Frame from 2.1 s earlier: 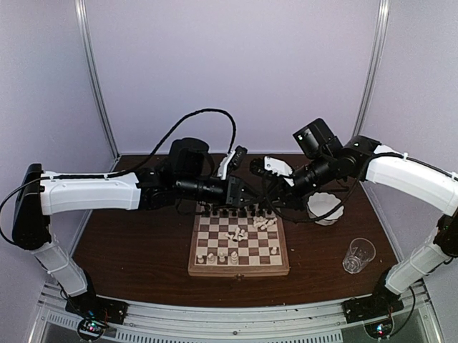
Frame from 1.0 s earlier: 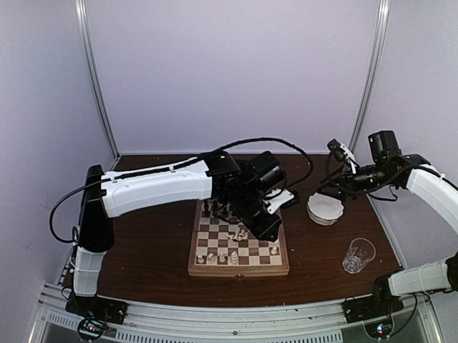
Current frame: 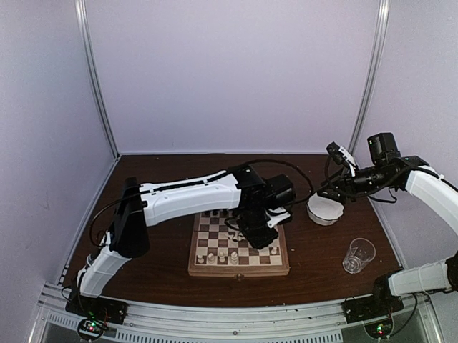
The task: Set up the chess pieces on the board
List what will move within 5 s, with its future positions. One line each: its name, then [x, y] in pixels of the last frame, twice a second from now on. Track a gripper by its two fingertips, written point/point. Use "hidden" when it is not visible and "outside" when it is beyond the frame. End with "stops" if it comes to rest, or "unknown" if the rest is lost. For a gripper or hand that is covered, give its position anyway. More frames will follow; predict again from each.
white chess rook: [242, 238] [242, 238] [242, 238] [242, 238] [242, 238] [242, 238] [242, 238] [241, 238] [241, 239] [242, 242] [245, 254]
white chess bishop: [237, 234] [237, 234] [237, 234] [237, 234] [237, 234] [237, 234] [237, 234] [236, 234] [234, 235] [218, 239] [218, 239]
white chess pawn: [230, 236] [230, 236] [230, 236] [230, 236] [230, 236] [230, 236] [230, 236] [230, 236] [229, 236] [215, 245] [215, 245]
robot's left gripper: [259, 246]/[262, 249] [260, 249]/[263, 252] [263, 249]/[265, 252] [261, 247]/[266, 254] [246, 221]/[254, 229] [223, 219]/[231, 225] [203, 213]/[216, 217] [197, 214]/[209, 216] [199, 216]/[211, 217] [205, 223]/[216, 224] [216, 219]/[225, 219]
robot's right gripper: [318, 192]/[322, 185] [318, 193]/[321, 185] [317, 193]/[321, 186] [317, 193]/[321, 186] [317, 194]/[321, 186] [292, 214]/[293, 204] [257, 236]/[257, 225] [247, 243]/[247, 231] [245, 242]/[245, 235] [246, 238]/[246, 237] [247, 228]/[247, 226]

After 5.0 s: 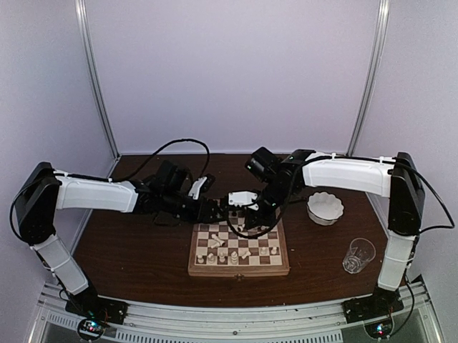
white chess pawn: [240, 229] [237, 219] hidden hidden [247, 205] [250, 195] [250, 193] hidden [253, 211] [255, 234] hidden
white chess rook: [245, 254] [251, 265] [250, 270] [241, 289] [226, 295] [214, 281] stops
robot's left gripper: [217, 219]/[226, 218] [232, 218]/[239, 215] [236, 219]/[241, 216] [240, 217]/[242, 215] [245, 208]/[246, 207] [248, 199]/[247, 198] [248, 198]/[248, 197] [249, 200]/[248, 198] [221, 195]/[228, 195] [162, 170]/[176, 174] [153, 174]/[166, 177]
robot's right gripper: [246, 228]/[246, 226] [242, 218]/[242, 216] [244, 217]/[244, 215] [245, 216]/[246, 212] [263, 190]/[264, 184] [257, 196]/[255, 192] [251, 197]/[250, 195] [251, 197]/[250, 196] [266, 205]/[266, 203] [256, 241]/[256, 239] [255, 245]/[254, 243]

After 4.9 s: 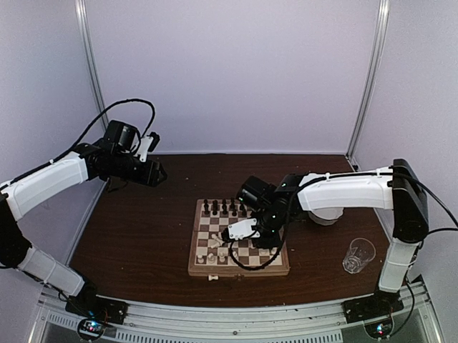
robot's left gripper: [153, 174]/[166, 178] [153, 174]/[166, 177] [153, 174]/[167, 177] [159, 176]/[171, 181] [180, 251]/[186, 262] [206, 274]/[207, 289] [215, 276]/[215, 288] [211, 275]/[211, 286] [210, 277]/[210, 285] [205, 274]/[207, 283] [206, 276]/[207, 282]
robot's right gripper: [255, 245]/[255, 243] [256, 248]/[255, 245] [255, 251]/[254, 246] [259, 244]/[257, 233] [288, 231]/[288, 219] [286, 237]/[285, 224] stops

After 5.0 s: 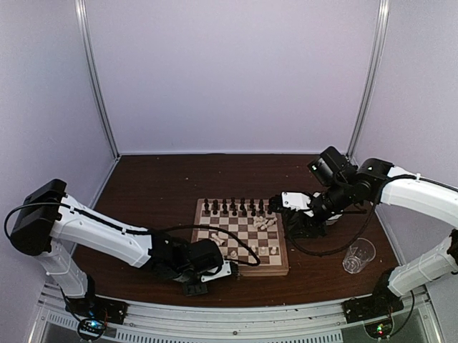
white chess rook: hidden [215, 260] [221, 237] [224, 223] [225, 224] [225, 224] [238, 223] hidden hidden hidden hidden
robot's left gripper: [206, 276]/[206, 282] [208, 275]/[209, 279] [216, 229]/[218, 234] [221, 223]/[224, 228] [222, 223]/[225, 228] [222, 223]/[226, 229] [171, 188]/[190, 205] [144, 164]/[164, 171] [138, 163]/[157, 169] stops
robot's right gripper: [286, 237]/[285, 225] [285, 236]/[285, 225] [263, 209]/[262, 203] [235, 222]/[233, 220] [228, 222]/[228, 221] [227, 223]/[227, 223] [241, 222]/[241, 220] [244, 237]/[244, 235] [242, 244]/[242, 241] [242, 247]/[242, 245] [243, 250]/[243, 247]

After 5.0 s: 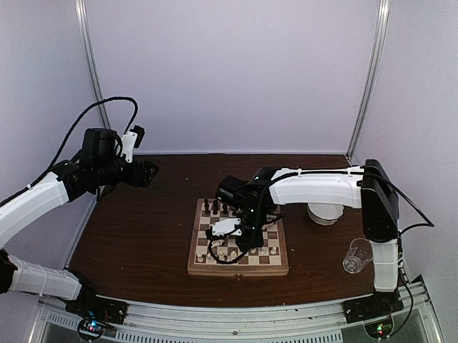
robot's left gripper: [139, 163]/[158, 170] [139, 164]/[158, 170] [140, 164]/[159, 170] [140, 164]/[160, 170] [140, 164]/[160, 171] [142, 165]/[161, 172] [143, 166]/[162, 172] [161, 177]/[177, 183] [189, 192]/[204, 199] [190, 194]/[205, 199] [189, 198]/[203, 204]
robot's right gripper: [243, 250]/[243, 248] [243, 254]/[243, 247] [244, 245]/[244, 237] [245, 255]/[244, 244] [244, 258]/[243, 248] [244, 255]/[244, 245] [244, 254]/[245, 244] [254, 224]/[255, 213] [268, 213]/[271, 205] [261, 220]/[264, 212] [259, 220]/[261, 215]

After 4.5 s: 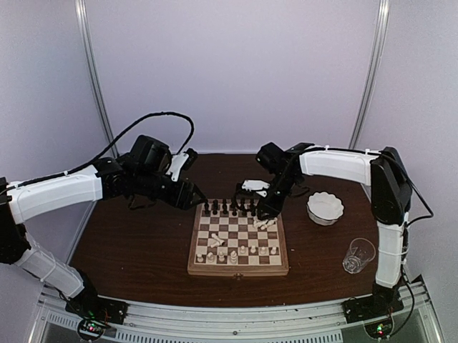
white chess pawn: [261, 219] hidden hidden hidden hidden [246, 219] [242, 217] [240, 216] [241, 214] hidden [246, 202]
white chess pawn: [255, 221] [255, 221] [255, 221] [253, 222] [251, 227] stops
robot's left gripper: [190, 194]/[205, 200] [189, 198]/[203, 204] [188, 199]/[202, 205] [186, 202]/[200, 208] [187, 202]/[201, 208] [204, 213]/[215, 216] [230, 214]/[236, 211] [242, 212]/[244, 209] [243, 211]/[244, 208] [245, 208]/[245, 206] [245, 199]/[245, 197]
robot's right gripper: [260, 219]/[263, 212] [259, 220]/[261, 215] [259, 222]/[262, 217] [258, 224]/[260, 220] [257, 226]/[258, 224] [252, 221]/[252, 219] [246, 218]/[246, 216] [245, 216]/[245, 215] [246, 214]/[246, 212] [249, 209]/[251, 203] [260, 193]/[261, 188]

